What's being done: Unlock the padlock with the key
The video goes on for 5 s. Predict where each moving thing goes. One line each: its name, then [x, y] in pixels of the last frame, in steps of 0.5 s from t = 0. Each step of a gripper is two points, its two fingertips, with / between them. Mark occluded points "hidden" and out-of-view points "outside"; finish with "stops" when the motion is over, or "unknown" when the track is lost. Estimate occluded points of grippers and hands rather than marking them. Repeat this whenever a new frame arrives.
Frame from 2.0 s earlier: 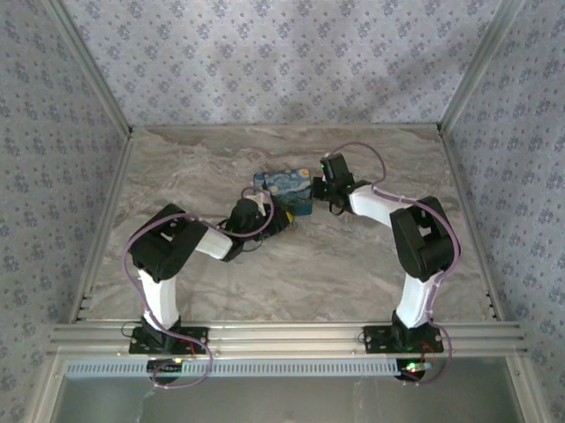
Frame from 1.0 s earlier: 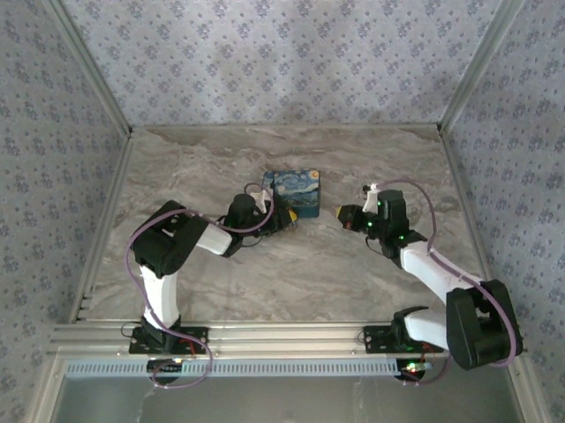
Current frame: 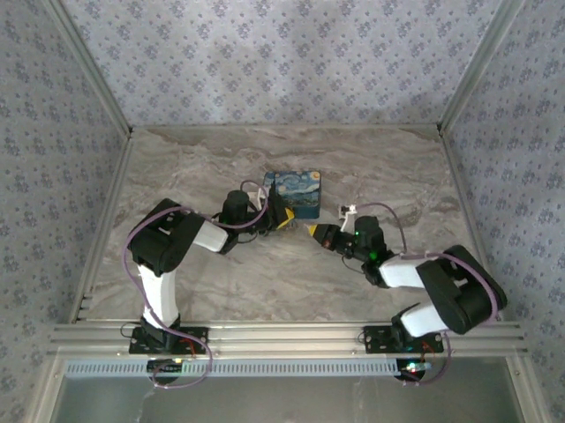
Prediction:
robot's right gripper: [311, 229]/[311, 229] [302, 229]/[302, 229] [300, 223]/[301, 223] [301, 221]/[301, 221] [301, 219]/[301, 219] [297, 216]/[297, 217] [306, 209]/[306, 209] [302, 219]/[302, 219] stops

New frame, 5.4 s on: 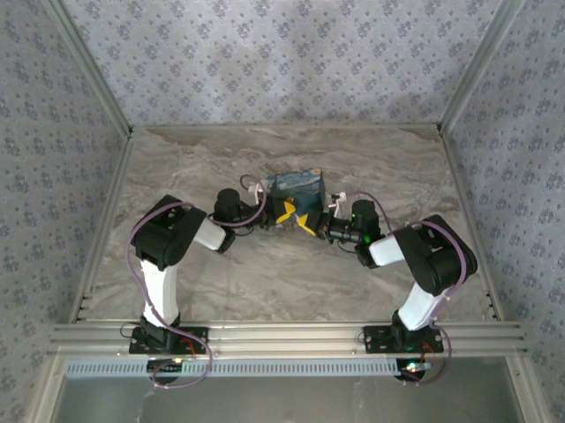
robot's right gripper: [300, 220]/[300, 221] [298, 218]/[298, 219] [296, 214]/[296, 215] [298, 212]/[298, 212] [296, 209]/[296, 210] [306, 216]/[309, 221] [302, 231]/[306, 232] [299, 225]/[303, 225] [297, 224]/[300, 224] [299, 227]/[305, 227] [294, 234]/[304, 231]

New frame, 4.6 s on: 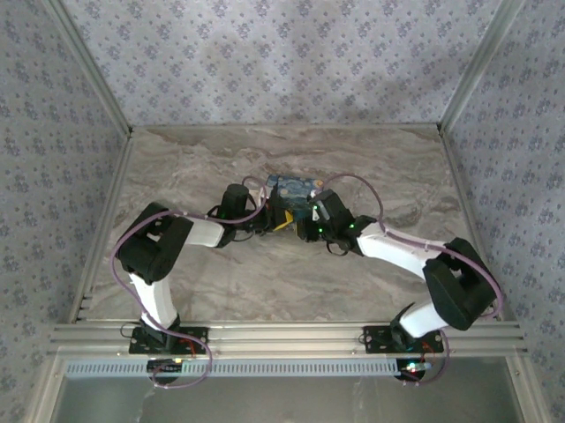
robot's left gripper: [290, 219]/[291, 219] [290, 220]/[291, 219] [290, 220]/[291, 219] [291, 219]/[291, 218] [291, 218]/[292, 217] [291, 218]/[291, 217] [289, 217]/[290, 216] [290, 219]/[290, 218] [287, 226]/[287, 226] [281, 230]/[286, 227] [270, 219]/[277, 216]
robot's right gripper: [300, 228]/[307, 227] [293, 234]/[303, 231] [293, 232]/[303, 228] [291, 229]/[303, 224] [288, 224]/[299, 219] [290, 226]/[299, 222] [291, 224]/[292, 224] [288, 228]/[294, 225] [295, 232]/[303, 229] [301, 231]/[306, 230] [304, 221]/[311, 220]

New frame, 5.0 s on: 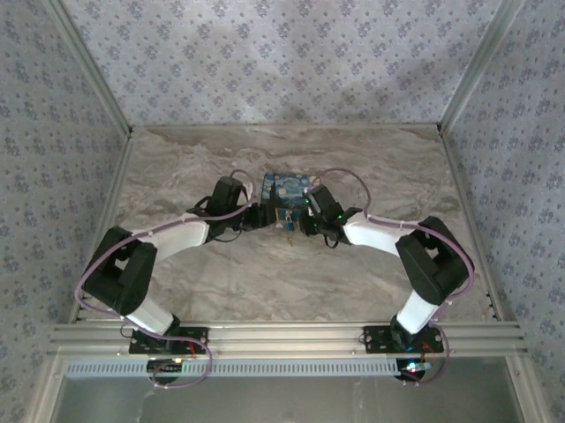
robot's left gripper: [269, 219]/[277, 216] [257, 212]/[266, 209] [253, 214]/[262, 211] [252, 214]/[261, 210] [250, 214]/[260, 210] [248, 203]/[258, 199] [251, 203]/[260, 198] [251, 202]/[260, 198] [245, 203]/[255, 198] [231, 213]/[253, 207] [248, 224]/[273, 226]
robot's right gripper: [303, 221]/[311, 220] [289, 233]/[299, 229] [288, 233]/[295, 231] [291, 234]/[295, 233] [294, 237]/[295, 236] [296, 235]/[297, 234] [294, 233]/[295, 233] [285, 232]/[286, 231] [288, 234]/[288, 234] [296, 226]/[296, 226] [338, 212]/[339, 212]

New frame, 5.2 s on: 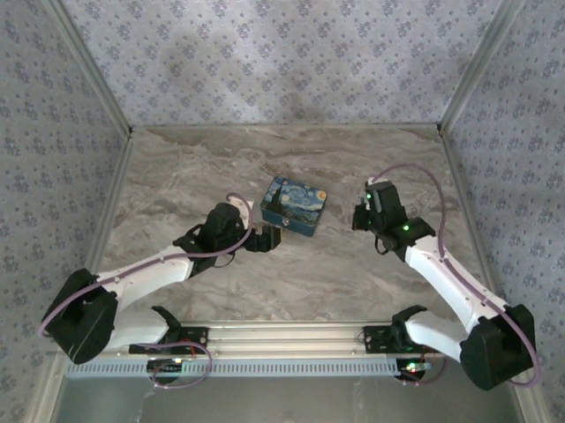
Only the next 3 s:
robot's left gripper: [254, 228]/[279, 231] [257, 230]/[282, 234] [256, 229]/[281, 233] [234, 219]/[262, 220] [150, 209]/[181, 198] [143, 218]/[172, 208] [154, 207]/[183, 201]
robot's right gripper: [362, 211]/[363, 211] [375, 231]/[375, 231] [369, 230]/[374, 231] [372, 214]/[393, 222] [388, 194]/[420, 204] [392, 205]/[423, 212] [384, 202]/[415, 206]

